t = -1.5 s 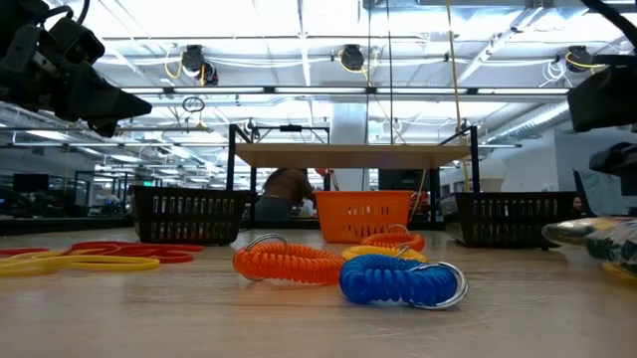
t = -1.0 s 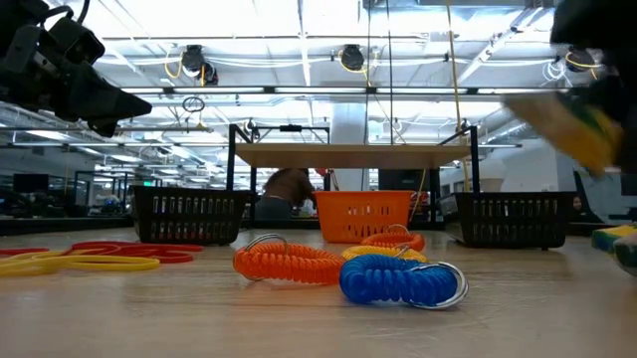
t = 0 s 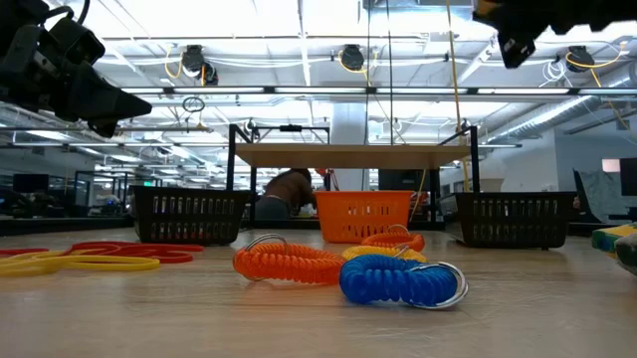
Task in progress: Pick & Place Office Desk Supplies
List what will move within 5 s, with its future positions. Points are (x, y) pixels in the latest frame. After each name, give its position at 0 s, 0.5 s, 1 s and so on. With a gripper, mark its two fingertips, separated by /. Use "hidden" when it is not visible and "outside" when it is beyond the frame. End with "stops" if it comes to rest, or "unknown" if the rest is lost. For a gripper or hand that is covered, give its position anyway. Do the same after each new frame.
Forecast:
yellow and green snack packet: (486, 3) (478, 38) (471, 73) (464, 107) (467, 144) (487, 170) (501, 196) (506, 206) stops
robot's right gripper: outside (501, 6)/(493, 18) (493, 36)/(488, 46) (480, 111)/(480, 114) (494, 134)/(494, 134) (526, 160)/(525, 158) (525, 177)/(523, 174) (511, 159)/(510, 156) outside/(448, 3) outside (501, 24)/(501, 24)

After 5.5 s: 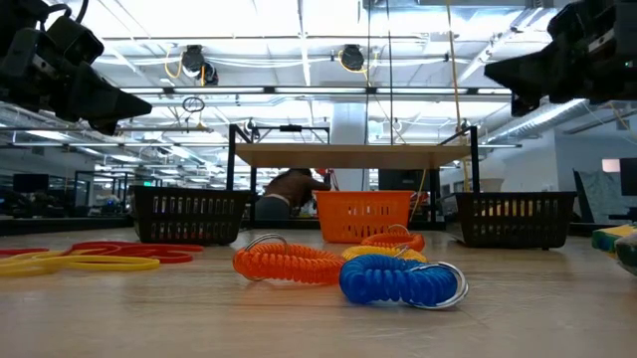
red rubber band: (14, 253) (14, 253) (14, 253) (14, 253) (14, 253) (14, 253) (14, 211) (96, 48) (136, 38) (130, 61) (137, 79)
robot's left gripper: (150, 108)/(149, 108) (145, 84)/(145, 83) (91, 163)/(91, 162) outside outside outside outside (92, 24)/(92, 24) (127, 21)/(127, 21) (125, 46)/(125, 46) (125, 70)/(125, 70)
robot's right gripper: (488, 66)/(487, 66) (483, 77)/(483, 77) stops

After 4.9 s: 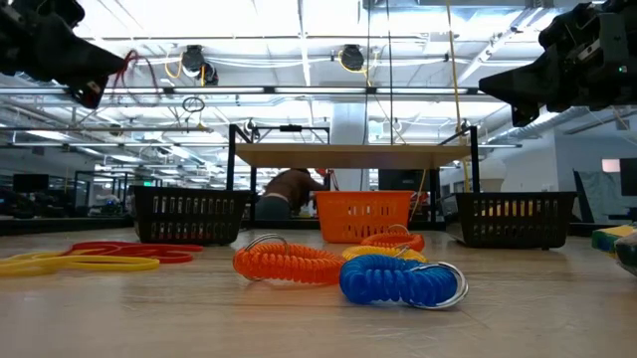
red rubber band: (134, 78) (146, 86) (159, 171) (191, 196) (190, 220) (189, 234) stops
robot's left gripper: (125, 65)/(125, 65) (142, 82)/(142, 82) (177, 154)/(177, 154) (200, 179)/(200, 179) (187, 185)/(187, 185) (189, 182)/(184, 183) (202, 81)/(199, 71) (166, 76)/(165, 76) (162, 110)/(162, 109) (161, 126)/(161, 126) (162, 128)/(162, 128)

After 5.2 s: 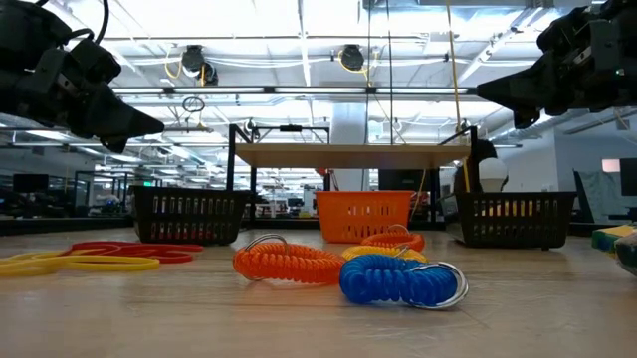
orange coil keychain: (393, 242) (393, 242) (393, 242) (393, 242) (393, 242) (400, 242) (411, 182) (417, 32) (461, 27) (488, 42) (495, 60)
robot's right gripper: (481, 87)/(481, 87) (455, 77)/(455, 77) (397, 103)/(390, 106) (387, 170)/(374, 167) (395, 211)/(380, 205) (400, 215)/(390, 213) (376, 187)/(376, 187) outside (453, 19)/(453, 19) (485, 10)/(485, 10) (489, 39)/(489, 39)

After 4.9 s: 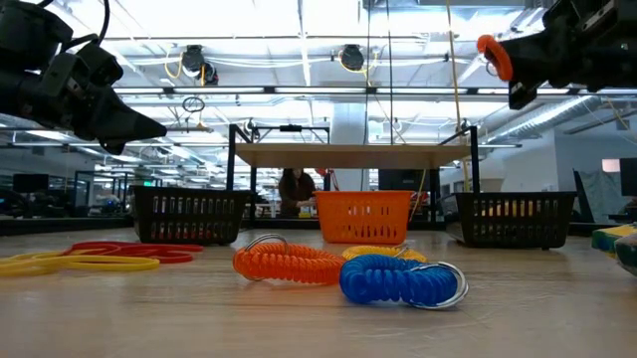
orange coil keychain: (495, 58) (496, 68) (466, 86) (391, 142) (376, 197) hidden hidden hidden hidden hidden hidden
robot's right gripper: (488, 35)/(488, 35) (491, 57)/(491, 57) (470, 57)/(470, 57) (379, 119)/(379, 119) (372, 179)/(372, 179) (364, 75)/(365, 83) outside outside (496, 27)/(496, 27) (510, 36)/(510, 36) (507, 64)/(507, 64)

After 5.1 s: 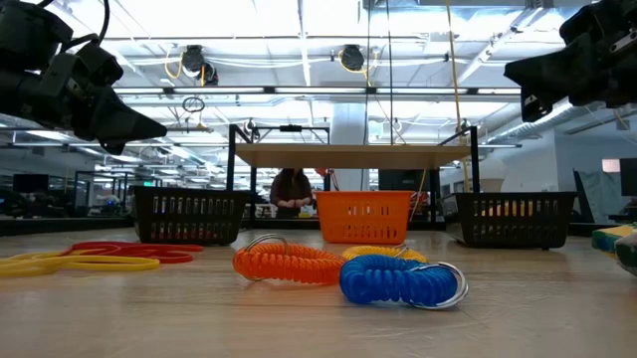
yellow and green snack packet: (621, 240) (621, 240) (621, 240) (619, 239) (615, 238) (611, 237) hidden hidden hidden hidden (517, 60)
robot's right gripper: (507, 63)/(507, 63) (500, 56)/(498, 57) (497, 65)/(495, 66) outside/(603, 134) outside outside outside outside/(612, 50) outside (546, 16)/(537, 25) (524, 71)/(518, 77)

